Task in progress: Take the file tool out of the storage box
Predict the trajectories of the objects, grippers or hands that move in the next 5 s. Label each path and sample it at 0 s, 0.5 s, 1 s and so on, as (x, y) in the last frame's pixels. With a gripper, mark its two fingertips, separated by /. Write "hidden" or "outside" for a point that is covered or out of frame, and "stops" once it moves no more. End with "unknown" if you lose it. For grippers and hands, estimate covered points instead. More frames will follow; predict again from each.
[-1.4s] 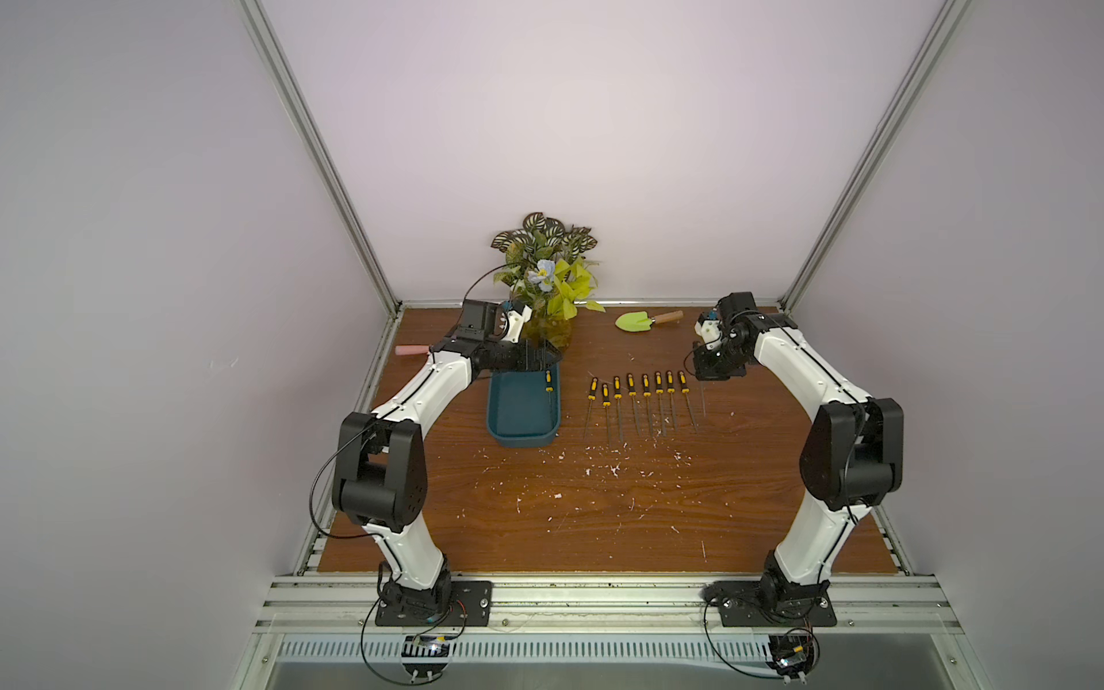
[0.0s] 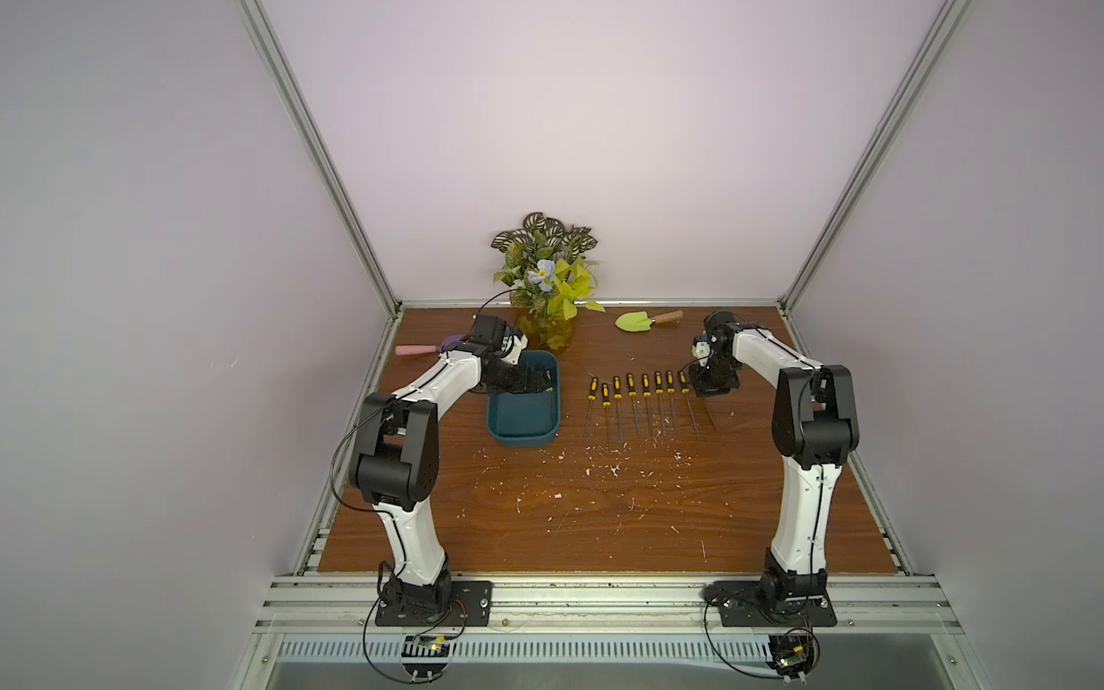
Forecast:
file with yellow-black handle: (549, 388) hidden hidden hidden hidden (528, 397) (551, 373) (574, 350) (574, 350) (580, 351) (625, 361)
left gripper: (550, 385)/(549, 373) (548, 384)/(545, 374) (546, 383)/(542, 376) (542, 384)/(538, 379) (538, 386)/(534, 382) (535, 388)/(530, 385) (556, 367)/(554, 362) (578, 347)/(578, 340) (577, 347)/(577, 340) (575, 348)/(575, 338) (567, 348)/(565, 339)
right gripper: (695, 385)/(695, 378) (702, 374)/(702, 367) (709, 364)/(709, 356) (708, 364)/(708, 355) (704, 366)/(705, 357) (700, 367)/(702, 359) (644, 379)/(644, 368) (588, 390)/(586, 378) (580, 376)/(580, 363) (580, 366)/(581, 358) (624, 373)/(624, 367)

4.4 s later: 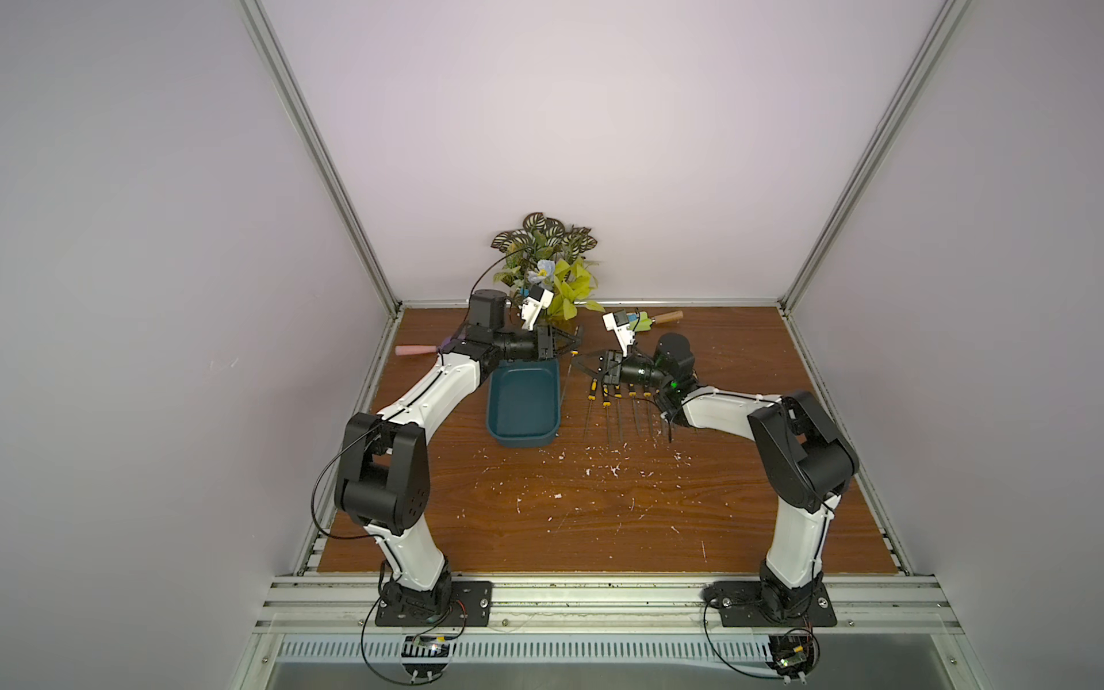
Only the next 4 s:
file with yellow-black handle: (574, 350) (616, 357) (681, 386) (720, 400) stops
left gripper: (576, 348)/(576, 338) (568, 347)/(566, 338) (562, 357)/(560, 348) (555, 366)/(552, 357) (546, 371)/(544, 361) (529, 379)/(527, 366) (500, 398)/(501, 379) (452, 410)/(487, 401) (416, 419)/(476, 417)
right gripper: (574, 366)/(576, 357) (616, 371)/(616, 364) (675, 387)/(680, 383) (712, 393)/(719, 392) (714, 389)/(722, 387) (713, 389)/(718, 382) (718, 396)/(718, 378) (721, 412)/(752, 405) (723, 424)/(776, 424)

